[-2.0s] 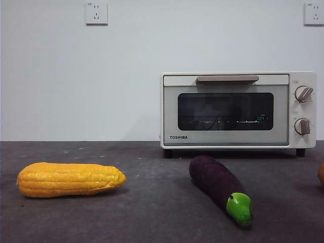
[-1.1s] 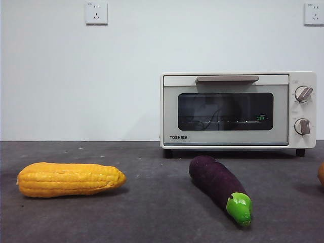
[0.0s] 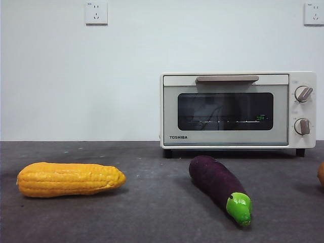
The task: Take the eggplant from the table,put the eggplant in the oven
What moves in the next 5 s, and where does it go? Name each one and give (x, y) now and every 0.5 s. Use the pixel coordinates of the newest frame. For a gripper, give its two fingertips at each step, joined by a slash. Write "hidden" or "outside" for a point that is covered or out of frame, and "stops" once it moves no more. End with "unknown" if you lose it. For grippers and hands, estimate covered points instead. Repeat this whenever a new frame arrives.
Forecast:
oven door with glass window: (226, 110) (226, 110) (226, 110) (226, 110) (226, 110) (226, 110) (226, 110) (226, 110) (227, 110) (230, 111) (236, 134)
left gripper: outside outside outside outside (183, 26)/(184, 24) (197, 48)/(198, 46) (202, 61)/(203, 59) (207, 69)/(208, 67) (212, 74)/(213, 72) (229, 82)/(230, 80) (247, 77)/(248, 74)

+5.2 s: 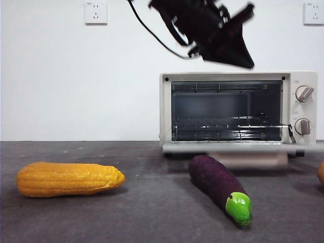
purple eggplant: (219, 187) (219, 187) (219, 187) (219, 187) (219, 187) (219, 187) (219, 187) (216, 188) (220, 143) (225, 102) (224, 112)
right gripper: outside outside outside outside outside (216, 55)/(275, 86) (196, 151)/(266, 170) (217, 201)/(248, 201) (226, 156)/(245, 157) (228, 106)/(243, 111) (218, 117)/(230, 123)

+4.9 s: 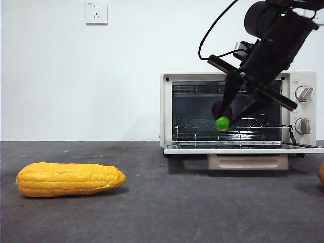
purple eggplant: (222, 114) (231, 103) (235, 116) stops
right gripper: (218, 119)/(230, 125) (219, 109)/(230, 115) (217, 101)/(236, 113) (223, 69)/(242, 82) (237, 13)/(259, 27) outside outside outside outside outside outside

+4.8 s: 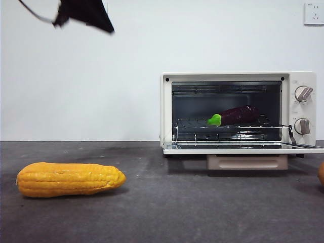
oven door with glass window: (240, 151) (240, 151) (240, 151) (240, 151) (240, 151) (240, 151) (240, 151) (240, 151) (240, 151) (240, 151) (240, 143)
left gripper: (112, 33)/(114, 31) (126, 76)/(128, 73) (139, 105)/(141, 103) (144, 136)/(146, 134) (153, 153)/(156, 150) (161, 150)/(163, 147) (159, 153)/(161, 150) (160, 153)/(163, 150) (159, 158)/(161, 155) (165, 162)/(168, 159) (170, 157)/(172, 153)

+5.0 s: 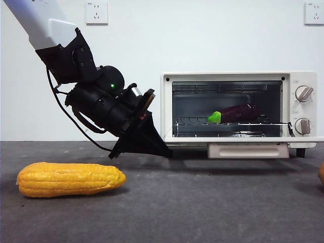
purple eggplant: (235, 114) (234, 110) (231, 108) (227, 110) (226, 112) stops
oven door with glass window: (240, 144) (239, 133) (235, 120) (229, 110) (226, 110) stops
left gripper: (170, 157)/(172, 154) (171, 146)/(173, 143) (172, 127)/(174, 124) (172, 106)/(173, 104) (169, 102)/(170, 100) (159, 57)/(160, 54) (131, 15)/(133, 12) outside outside outside outside

